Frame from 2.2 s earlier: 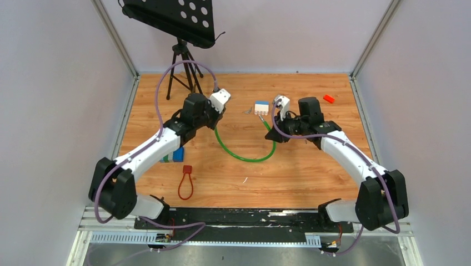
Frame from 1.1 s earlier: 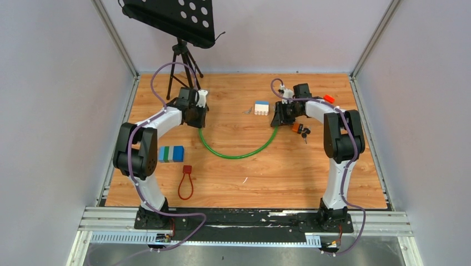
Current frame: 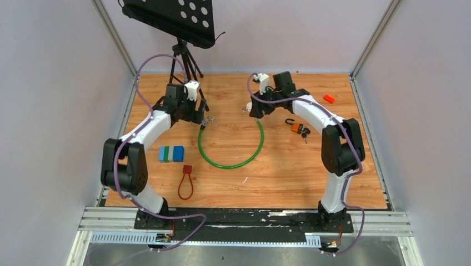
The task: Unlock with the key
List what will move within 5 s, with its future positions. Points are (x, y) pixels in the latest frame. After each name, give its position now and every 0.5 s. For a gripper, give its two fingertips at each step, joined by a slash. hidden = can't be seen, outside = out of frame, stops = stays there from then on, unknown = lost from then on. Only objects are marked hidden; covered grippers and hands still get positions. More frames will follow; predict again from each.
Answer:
small silver keys: (245, 111) hidden hidden (244, 112) (244, 112) (244, 112) (244, 112) (248, 113) (265, 149) (272, 168) (262, 161)
robot's left gripper: (186, 113)/(202, 118) (184, 114)/(200, 122) (185, 115)/(201, 123) (185, 115)/(201, 124) (185, 115)/(201, 124) (185, 116)/(201, 125) (185, 117)/(201, 126) (183, 112)/(200, 123) (199, 134)/(208, 150) (225, 138)/(227, 156) (247, 137)/(247, 156)
robot's right gripper: (252, 114)/(259, 109) (242, 117)/(248, 112) (243, 113)/(249, 108) (244, 110)/(247, 108) (244, 110)/(246, 108) (244, 109)/(245, 108) (244, 108)/(244, 108) (246, 108)/(247, 107) (269, 153)/(269, 152) (268, 161)/(268, 161) (255, 153)/(255, 152)

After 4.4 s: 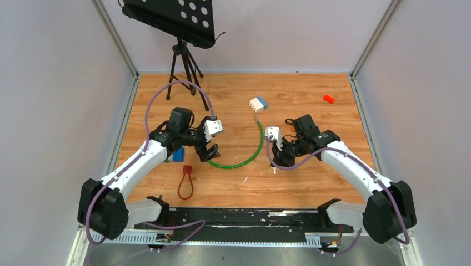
small silver keys: (274, 170) (265, 163) (256, 157) (255, 153) (254, 149) (254, 149) (255, 149) (253, 151) (252, 153) hidden hidden
robot's left gripper: (216, 137)/(220, 155) (243, 139)/(242, 158) (253, 141)/(252, 159) (252, 140)/(253, 154) (253, 140)/(254, 148) (254, 146)/(254, 146) (253, 149)/(253, 149) (251, 156)/(251, 156) stops
robot's right gripper: (271, 165)/(271, 164) (258, 153)/(258, 153) (253, 151)/(253, 150) (252, 146)/(252, 146) (253, 144)/(253, 144) (254, 142)/(254, 142) (255, 143)/(255, 143) (258, 144)/(259, 139) (252, 154)/(252, 145) (249, 153)/(249, 150) (249, 152)/(249, 150)

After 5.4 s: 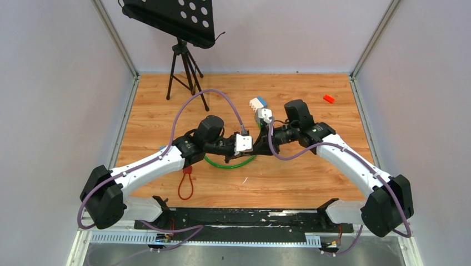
small silver keys: hidden hidden (259, 172) (260, 172) (260, 172) (260, 172) (259, 163) (258, 157) stops
robot's left gripper: (251, 155)/(251, 155) (252, 155)/(252, 155) (246, 145)/(245, 163) (240, 152)/(239, 167) (234, 155)/(232, 172) (232, 156)/(231, 173) (232, 156)/(230, 173) (242, 155)/(241, 168) (253, 152)/(252, 159) (254, 155)/(254, 156) (254, 156)/(253, 159)
robot's right gripper: (251, 152)/(251, 150) (251, 152)/(251, 151) (257, 147)/(257, 146) (260, 154)/(262, 147) (262, 173)/(262, 166) (260, 174)/(260, 170) (258, 168)/(258, 168) (254, 150)/(254, 150) stops

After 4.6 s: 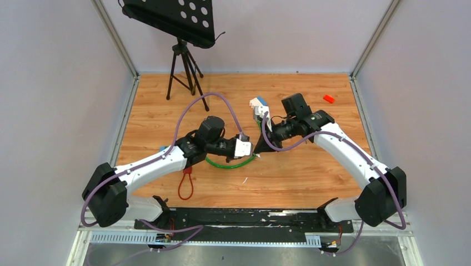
robot's right gripper: (255, 151)/(255, 150) (256, 150)/(256, 149) (256, 151)/(256, 151) (256, 151)/(256, 151) (257, 152)/(257, 152) (256, 153)/(256, 152) (256, 154)/(256, 151) (257, 161)/(257, 149) (256, 158)/(256, 151) (257, 153)/(257, 153) (254, 153)/(254, 146)

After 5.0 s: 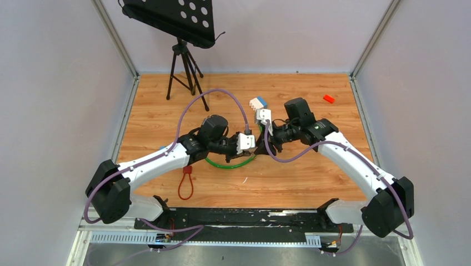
robot's left gripper: (250, 155)/(250, 155) (250, 156)/(250, 156) (250, 156)/(250, 156) (250, 157)/(250, 157) (250, 155)/(250, 159) (251, 152)/(251, 158) (252, 155)/(252, 155) (252, 155)/(252, 155) (252, 155)/(252, 155) (252, 155)/(252, 155) (247, 143)/(247, 159)

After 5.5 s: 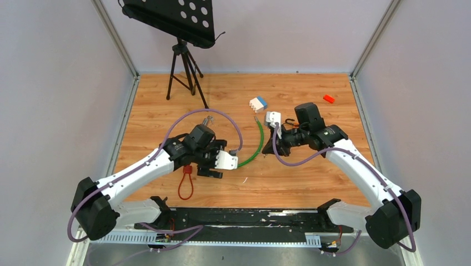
small silver keys: (264, 156) (265, 156) (266, 156) (266, 156) (266, 156) (266, 156) (263, 159) (259, 162) (256, 165) (252, 165) (248, 165)
red cable padlock: (186, 181) (186, 181) (186, 181) (186, 182) (188, 183) (191, 180) (203, 173) (214, 165) (226, 158) (228, 155) (227, 154)
robot's left gripper: (216, 151)/(214, 171) (191, 163)/(190, 181) (178, 173)/(179, 191) (178, 171)/(182, 187) (196, 171)/(198, 186) (201, 170)/(203, 182) (206, 171)/(206, 178) (228, 160)/(227, 168) (239, 155)/(236, 163) stops
robot's right gripper: (262, 152)/(262, 151) (264, 151)/(264, 151) (264, 152)/(264, 152) (264, 152)/(264, 152) (264, 152)/(264, 152) (264, 152)/(264, 151) (264, 151)/(264, 151) (264, 150)/(264, 149) (256, 160)/(256, 159) (247, 160)/(247, 160) (244, 159)/(244, 159)

